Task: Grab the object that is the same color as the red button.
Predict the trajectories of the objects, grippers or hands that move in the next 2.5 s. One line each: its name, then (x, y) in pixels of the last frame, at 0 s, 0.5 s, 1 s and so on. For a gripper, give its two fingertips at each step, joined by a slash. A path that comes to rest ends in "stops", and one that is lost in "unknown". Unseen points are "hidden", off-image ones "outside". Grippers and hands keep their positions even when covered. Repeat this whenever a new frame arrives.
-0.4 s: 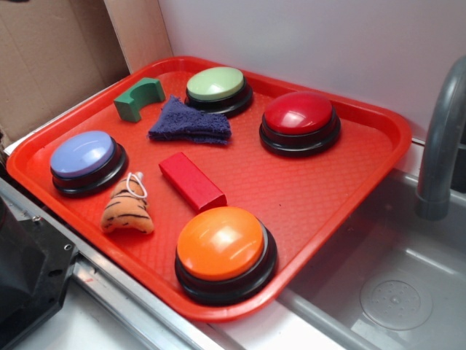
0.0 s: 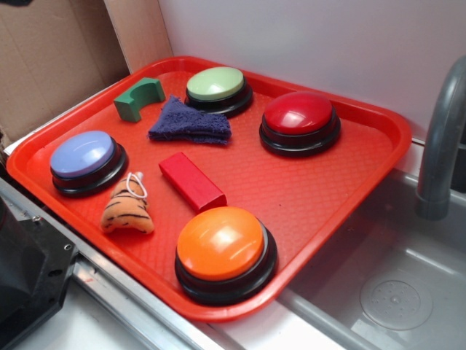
striped orange plush toy: (127, 208) (127, 208) (127, 208) (122, 206) (115, 203) (108, 200)
robot's right gripper: outside/(27, 6) (23, 39)/(78, 27) (96, 118)/(157, 86) (147, 167)/(202, 136) (167, 196)/(220, 169) (177, 200)/(227, 174)

